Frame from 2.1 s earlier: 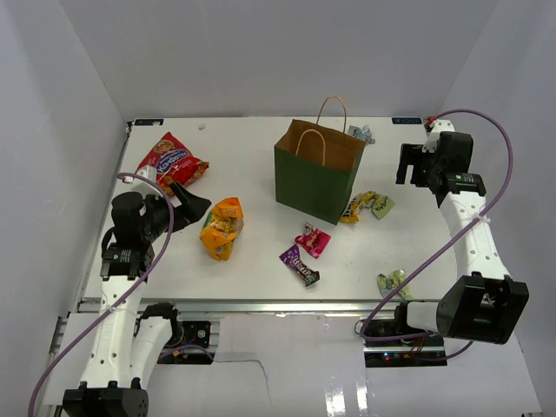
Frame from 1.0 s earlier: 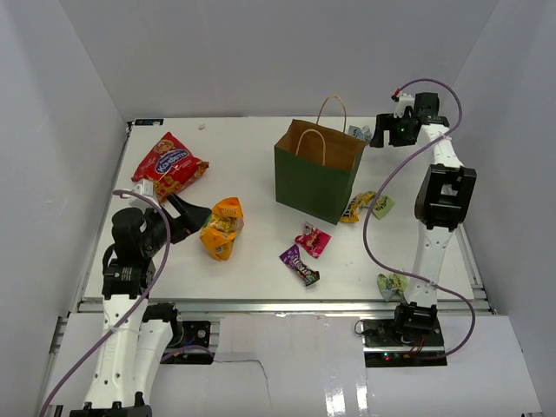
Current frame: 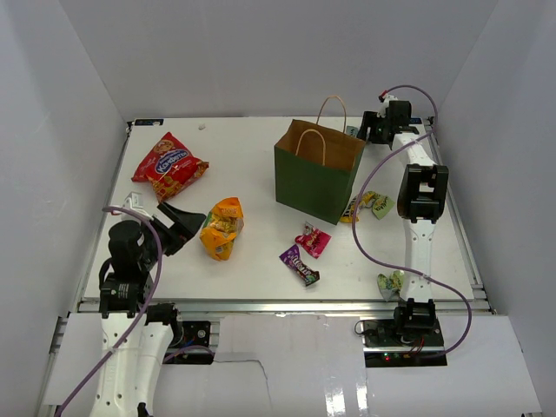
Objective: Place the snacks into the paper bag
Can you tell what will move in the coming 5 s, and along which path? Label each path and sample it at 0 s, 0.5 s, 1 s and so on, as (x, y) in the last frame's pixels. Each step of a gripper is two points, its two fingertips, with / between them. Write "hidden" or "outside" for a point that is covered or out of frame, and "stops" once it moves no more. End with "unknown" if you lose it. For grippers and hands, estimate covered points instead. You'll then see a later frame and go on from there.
light blue snack packet: (360, 135) (360, 133) (375, 133) (391, 134) (376, 130) (339, 145) hidden hidden hidden hidden hidden
orange snack bag: (222, 228) (222, 228) (222, 228) (222, 228) (222, 228) (222, 228) (222, 228) (222, 228) (222, 228) (226, 228) (237, 220)
robot's left gripper: (186, 230)/(203, 215) (186, 231)/(203, 216) (188, 233)/(205, 217) (189, 232)/(207, 218) (191, 232)/(209, 219) (192, 232)/(210, 220) (194, 231)/(213, 217) (223, 197)/(252, 199) (219, 208)/(244, 211) (225, 217)/(230, 217) (236, 209)/(241, 208)
robot's right gripper: (359, 137)/(375, 138) (363, 137)/(374, 138) (370, 143)/(374, 142) (395, 142)/(396, 142) (382, 132)/(382, 132) (342, 147)/(342, 146) (340, 148)/(354, 128) (374, 194)/(385, 173) (371, 206)/(379, 185) (369, 208)/(376, 188) (368, 209)/(374, 188)

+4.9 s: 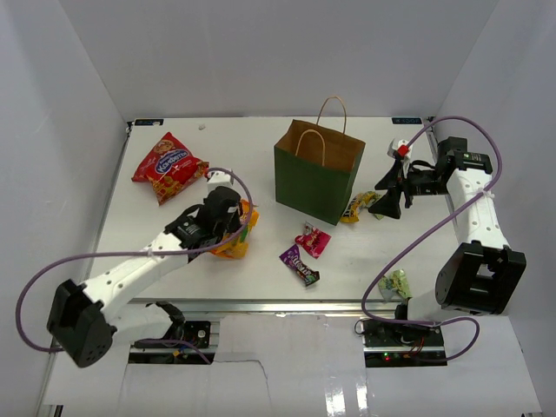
orange snack bag: (234, 230) (253, 166) (292, 91) (307, 99) (308, 111) (309, 120) hidden hidden hidden hidden hidden
robot's left gripper: (232, 215)/(237, 214) (246, 161)/(252, 163) (283, 78)/(288, 82) (300, 84)/(304, 88) (304, 97)/(307, 101) (309, 106)/(312, 110) (305, 93)/(322, 116) (260, 84)/(291, 97) (164, 190)/(187, 173) (168, 199)/(182, 179) (162, 205)/(178, 184)
robot's right gripper: (368, 209)/(374, 188) (367, 207)/(373, 186) (366, 206)/(372, 185) (366, 206)/(372, 186) (366, 206)/(372, 186) (366, 206)/(372, 186) (366, 207)/(372, 186) (362, 213)/(364, 190) (349, 236)/(347, 213) (338, 285)/(328, 260) (298, 274)/(304, 250)

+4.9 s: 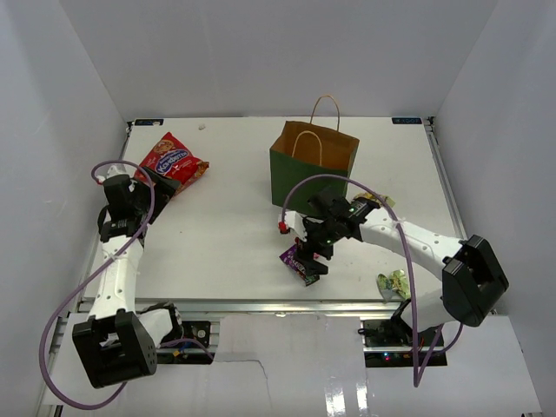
purple candy packet: (299, 265) (299, 265) (298, 267) (288, 245) (284, 143) (304, 115) hidden hidden hidden hidden hidden
robot's left gripper: (162, 203)/(178, 182) (157, 210)/(174, 190) (159, 223)/(176, 202) (158, 225)/(175, 204) (158, 225)/(175, 204) (158, 226)/(176, 205) (157, 221)/(176, 201) (148, 186)/(166, 167) (145, 187)/(161, 170) (152, 182)/(165, 167) (162, 170)/(162, 169)
robot's right gripper: (306, 275)/(307, 250) (295, 272)/(306, 252) (299, 270)/(304, 263) (295, 271)/(295, 268) (271, 144)/(272, 140) (314, 90)/(316, 86) (311, 140)/(322, 123) (367, 112)/(387, 97) (360, 171)/(373, 156) (359, 173)/(370, 158) (359, 175)/(370, 160)

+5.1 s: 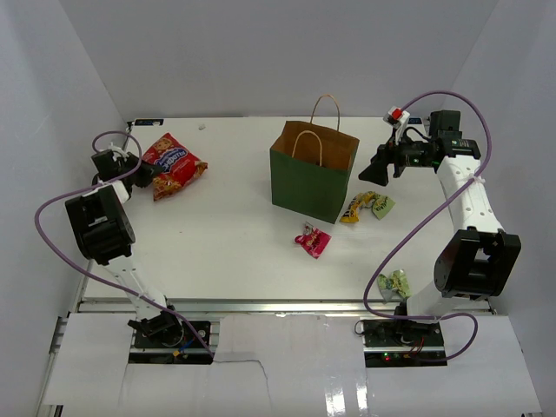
large red cookie bag: (169, 166) (182, 137) (209, 120) (238, 96) (261, 78) (283, 87) (292, 92) stops
robot's left gripper: (162, 168)/(162, 168) (166, 134)/(166, 134) (211, 111)/(211, 111) (240, 91)/(240, 91) (270, 72)/(270, 72) (289, 84)/(289, 84) (294, 91)/(294, 91) stops
robot's right gripper: (359, 176)/(370, 161) (358, 177)/(368, 163) (358, 177)/(368, 162) (357, 177)/(368, 162) (357, 177)/(368, 162) (357, 177)/(367, 162) (357, 153)/(366, 139) (346, 58)/(353, 64) (316, 47)/(322, 58) (314, 54)/(319, 66) (318, 63)/(318, 64)

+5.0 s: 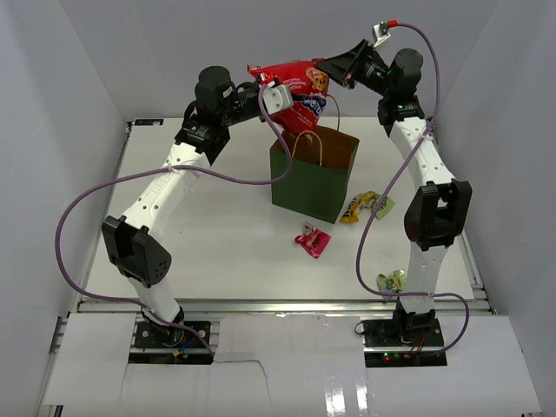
large red cookie bag: (294, 94) (303, 90) (307, 97) (310, 108) (313, 116) (314, 121) (318, 133) (316, 145) (314, 155) stops
robot's left gripper: (295, 89)/(295, 89) (294, 90)/(294, 90) (293, 98)/(293, 98) (295, 105)/(295, 105) (301, 110)/(301, 110) (303, 112)/(303, 112) (308, 128)/(308, 128) (310, 122)/(312, 131) (307, 85)/(313, 104) (235, 135)/(261, 158) (247, 206)/(267, 206)
robot's right gripper: (318, 63)/(318, 64) (332, 55)/(332, 55) (340, 75)/(340, 75) (340, 95)/(340, 95) (341, 113)/(341, 113) (341, 125)/(342, 123) (342, 141)/(343, 138) (343, 150)/(348, 139) (343, 144)/(353, 121) (372, 139)/(387, 118) (372, 197)/(388, 187)

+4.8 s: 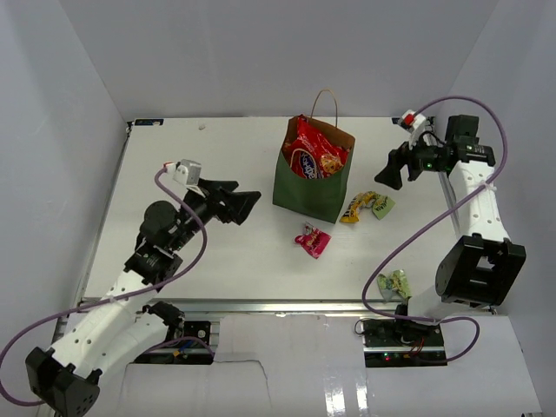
yellow M&M's packet: (357, 207) (357, 207) (357, 207) (358, 206) (368, 184) (371, 133) (348, 114) (338, 132) (328, 149) stops
small pink snack packet: (314, 241) (314, 241) (314, 241) (314, 241) (314, 241) (314, 241) (313, 241) (312, 241) (310, 239) (298, 211) (300, 95)
robot's left gripper: (238, 182)/(259, 191) (247, 220)/(266, 215) (254, 233)/(274, 225) (272, 244)/(293, 239) (282, 244)/(305, 244) (290, 240)/(312, 243) (293, 238)/(313, 241) (296, 237)/(309, 239) (300, 243)/(302, 243) (283, 213)/(284, 214) (282, 100)/(285, 101)
robot's right gripper: (375, 177)/(391, 161) (364, 201)/(383, 204) (350, 202)/(364, 213) (355, 208)/(362, 214) (367, 199)/(368, 199) (375, 138)/(375, 138) (336, 125)/(336, 125) (329, 140)/(338, 126) (336, 143)/(348, 126) (351, 159)/(363, 138) (357, 164)/(369, 143)

